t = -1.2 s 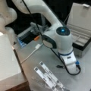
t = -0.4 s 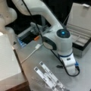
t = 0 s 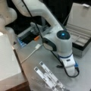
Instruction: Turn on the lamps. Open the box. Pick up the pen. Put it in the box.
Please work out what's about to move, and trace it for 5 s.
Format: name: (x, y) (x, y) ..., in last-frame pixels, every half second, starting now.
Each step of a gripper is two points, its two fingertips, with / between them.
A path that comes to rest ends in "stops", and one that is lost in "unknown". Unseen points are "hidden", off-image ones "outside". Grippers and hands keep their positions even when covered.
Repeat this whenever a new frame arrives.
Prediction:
black pen: (65, 67) (65, 68) (66, 68) (66, 67) (66, 63) (66, 58) (67, 52) (68, 46) (68, 39) (70, 35) (72, 33)
gripper: (68, 73)/(64, 63) (68, 71)/(65, 65) (67, 69)/(66, 67) (66, 69)/(66, 67) (66, 64)/(66, 63) (66, 59)/(66, 58) (66, 53)/(66, 52) (66, 47)/(66, 46) (67, 40)/(67, 39) (68, 36)/(69, 35) (70, 33)/(71, 32)

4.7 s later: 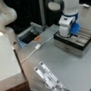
black pen: (70, 34) (72, 32) (75, 32) (76, 33) (76, 34) (77, 35) stops
gripper: (69, 34)/(70, 33) (71, 32)/(72, 31) (73, 32)/(74, 31) (74, 33)/(75, 32) (74, 34)/(75, 33) (73, 35)/(76, 32) (72, 37)/(77, 30) (70, 34)/(76, 28) (67, 35)/(73, 28) (65, 36)/(72, 30) (63, 40)/(70, 33)

